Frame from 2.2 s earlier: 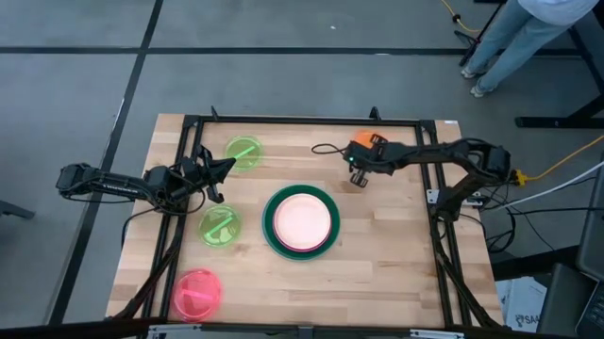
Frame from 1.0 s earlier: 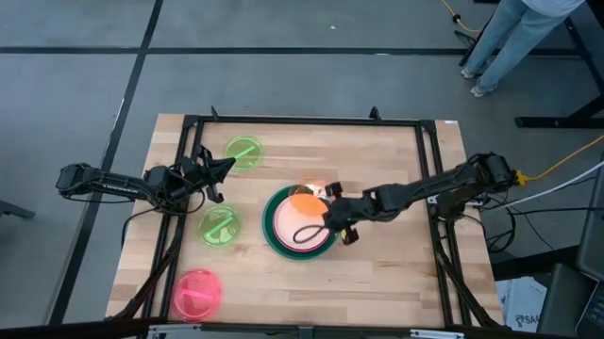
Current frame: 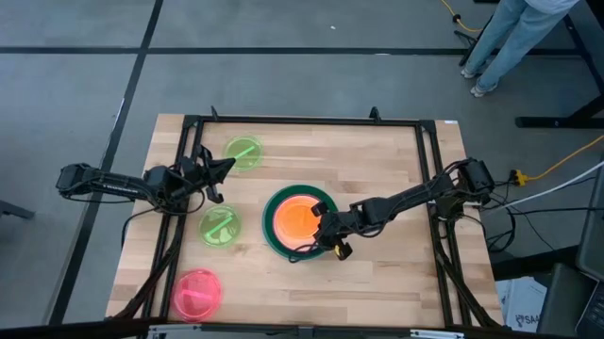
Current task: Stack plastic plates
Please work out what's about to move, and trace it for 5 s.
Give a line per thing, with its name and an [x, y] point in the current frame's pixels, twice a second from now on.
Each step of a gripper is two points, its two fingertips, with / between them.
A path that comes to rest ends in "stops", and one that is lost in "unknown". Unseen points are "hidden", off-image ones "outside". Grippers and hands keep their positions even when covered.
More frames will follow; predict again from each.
robot's left gripper: [235, 159]/[235, 159] [234, 157]/[234, 158] [234, 157]/[234, 157] [236, 157]/[237, 160] [245, 158]/[249, 167] [252, 164]/[256, 172] [249, 181]/[254, 188] [234, 184]/[238, 190] [222, 195]/[226, 202] [224, 203]/[226, 210] [224, 205]/[226, 212]
robot's right gripper: [314, 236]/[314, 236] [314, 235]/[314, 235] [314, 235]/[312, 228] [322, 240]/[319, 232] [329, 238]/[326, 230] [335, 238]/[333, 230] [344, 239]/[342, 231] stops

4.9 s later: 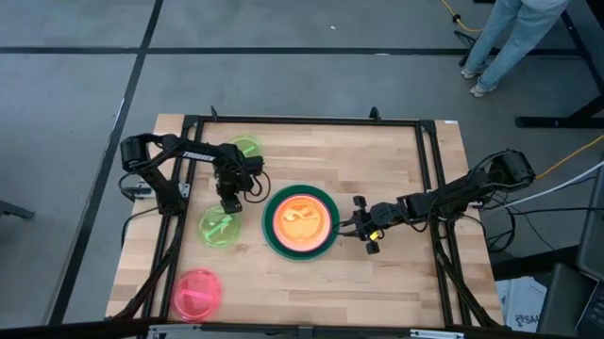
green translucent plate: [220, 226] [227, 228] [229, 229] [232, 232] [243, 230] [270, 223] [289, 217] [300, 215] stops
robot's left gripper: [225, 204]/[227, 211] [225, 208]/[225, 208] [225, 209]/[225, 209] [223, 211]/[223, 211] [226, 213]/[226, 213] [255, 205]/[255, 205] [275, 202]/[275, 202] [284, 204]/[284, 205] [283, 202]/[285, 205] [271, 180]/[274, 185] [250, 171]/[252, 176]

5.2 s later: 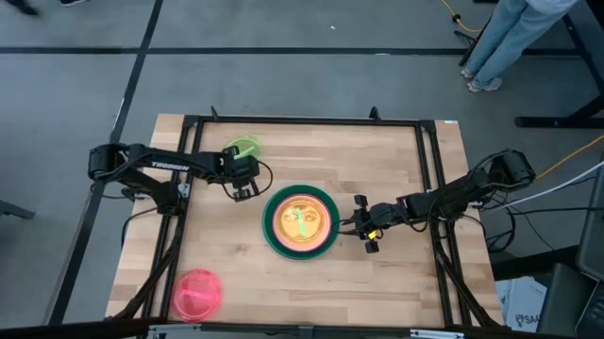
green translucent plate: [243, 153] [244, 152] [244, 152] [253, 155] [264, 162] [281, 186] [298, 211] [301, 218] stops
robot's left gripper: [245, 170]/[247, 176] [244, 169]/[245, 174] [241, 167]/[243, 172] [244, 170]/[244, 170] [268, 176]/[268, 176] [288, 209]/[288, 209] [294, 232]/[294, 232] [294, 233]/[294, 236] [288, 228]/[287, 236] [271, 238]/[270, 246] [245, 226]/[246, 234]

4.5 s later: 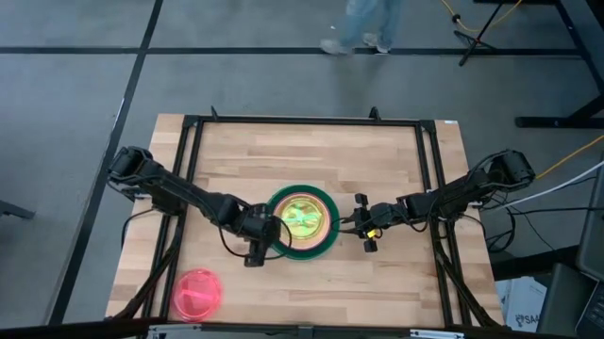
robot's left gripper: [271, 238]/[270, 246] [245, 226]/[246, 234] [228, 241]/[230, 248] [212, 242]/[214, 249] [208, 252]/[209, 260] [203, 258]/[204, 265] [200, 260]/[201, 268] [197, 264]/[197, 272] [199, 268]/[199, 276] [199, 269]/[199, 272] [200, 268]/[200, 268]

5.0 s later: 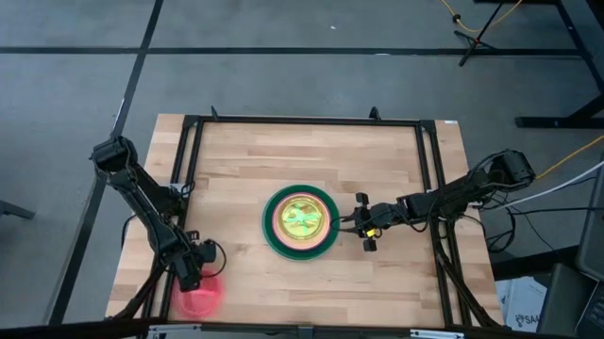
pink translucent plate: [197, 293] [221, 281] [245, 269] [275, 250] [292, 224] [296, 217] [299, 217] stops
robot's left gripper: [200, 268]/[200, 268] [219, 252]/[219, 252] [232, 245]/[232, 245] [258, 236]/[258, 236] [271, 214]/[271, 214] [274, 207]/[274, 207] [277, 206]/[278, 207] [277, 207]/[280, 211] [276, 203]/[277, 209] [274, 193]/[275, 199] [276, 189]/[276, 195]
robot's right gripper: [342, 230]/[342, 222] [342, 230]/[341, 222] [342, 230]/[341, 222] [342, 230]/[341, 222] [342, 230]/[341, 222] [342, 230]/[341, 222] [343, 230]/[342, 222] [343, 230]/[342, 222] [339, 224]/[339, 216] [335, 221]/[335, 213] [350, 200]/[351, 192]

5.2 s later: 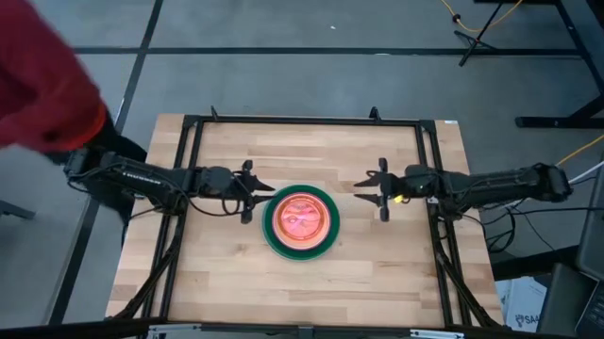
robot's left gripper: [275, 190]/[275, 196] [258, 183]/[259, 188] [250, 183]/[251, 187] [246, 181]/[246, 185] [241, 180]/[242, 183] [239, 185]/[239, 185] stops
robot's right gripper: [354, 195]/[354, 186] [358, 192]/[358, 184] [361, 193]/[361, 185] [370, 191]/[371, 183] [379, 186]/[379, 185] stops

